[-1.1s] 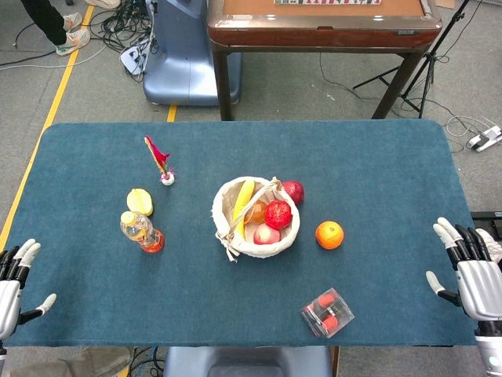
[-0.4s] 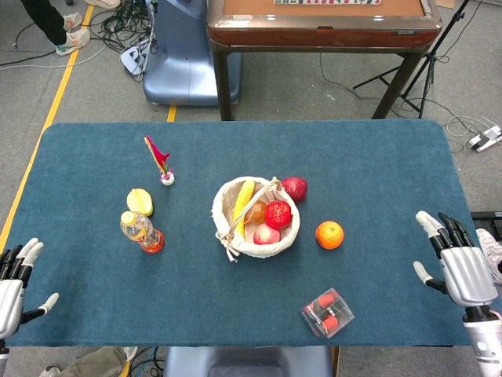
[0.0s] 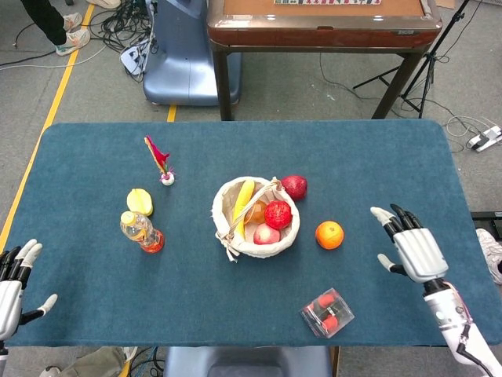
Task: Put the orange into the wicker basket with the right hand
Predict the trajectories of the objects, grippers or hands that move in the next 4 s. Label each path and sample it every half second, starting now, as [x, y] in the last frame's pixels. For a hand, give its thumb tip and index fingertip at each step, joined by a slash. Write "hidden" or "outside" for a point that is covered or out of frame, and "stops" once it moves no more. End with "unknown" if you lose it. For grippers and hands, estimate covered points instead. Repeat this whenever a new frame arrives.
orange: [329, 235] [329, 235] [329, 235] [329, 236] [317, 232] [293, 228] [255, 232] [238, 223] [238, 223]
right hand: [380, 256]/[372, 209] [351, 251]/[337, 210] [338, 251]/[324, 212] [330, 251]/[319, 222] [318, 248]/[307, 216] [294, 245]/[283, 211] [288, 243]/[275, 200] [338, 244]/[329, 201] [424, 262]/[429, 215]

